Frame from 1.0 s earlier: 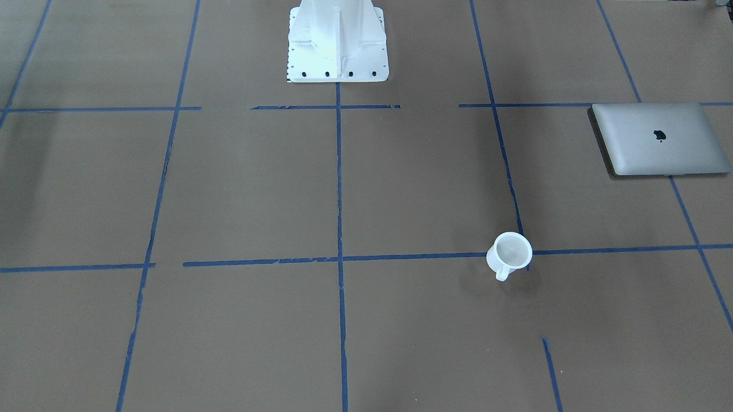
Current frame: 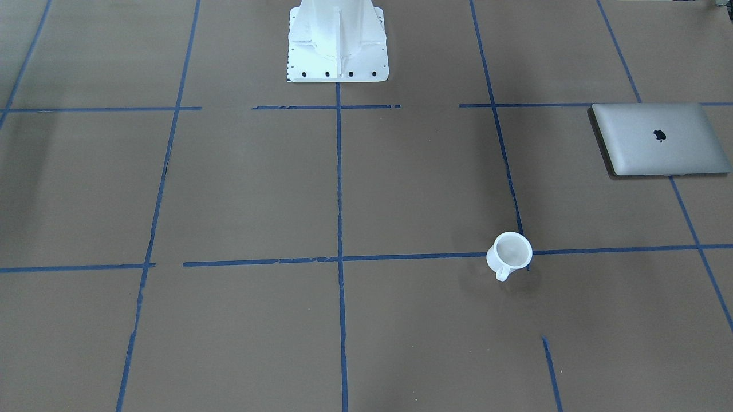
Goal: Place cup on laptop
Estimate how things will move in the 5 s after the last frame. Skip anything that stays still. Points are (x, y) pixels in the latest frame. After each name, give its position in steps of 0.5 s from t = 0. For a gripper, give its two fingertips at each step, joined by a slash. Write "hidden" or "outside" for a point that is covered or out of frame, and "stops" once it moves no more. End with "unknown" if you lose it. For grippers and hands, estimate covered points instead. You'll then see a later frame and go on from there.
white cup with handle: (510, 255) (510, 255) (510, 255) (510, 255) (510, 255) (510, 255) (515, 249) (562, 215) (626, 170) (678, 134) (677, 132)
robot's left gripper: outside (699, 192)/(653, 180) (552, 240)/(509, 226) (516, 286)/(471, 273) (516, 292)/(474, 279) (510, 288)/(484, 281) (511, 276)/(503, 274) (580, 224)/(572, 223) (655, 177)/(648, 176) (684, 156)/(677, 156) (685, 153)/(679, 153)

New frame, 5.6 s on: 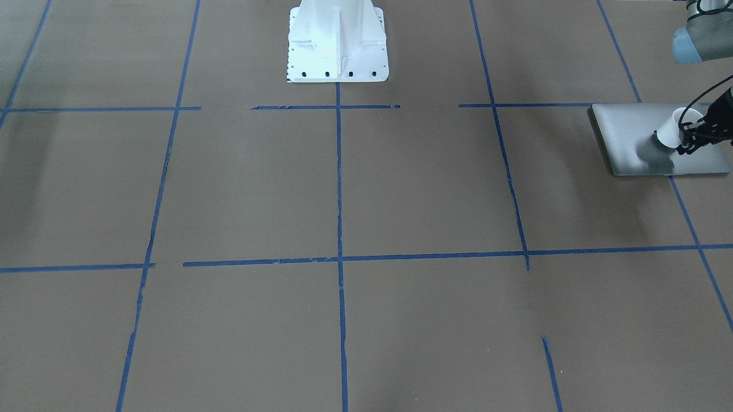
robot's left gripper: (685, 153)/(679, 153) (684, 153)/(678, 153) (685, 152)/(673, 152) (697, 143)/(662, 139) outside/(722, 128) outside outside outside outside outside outside

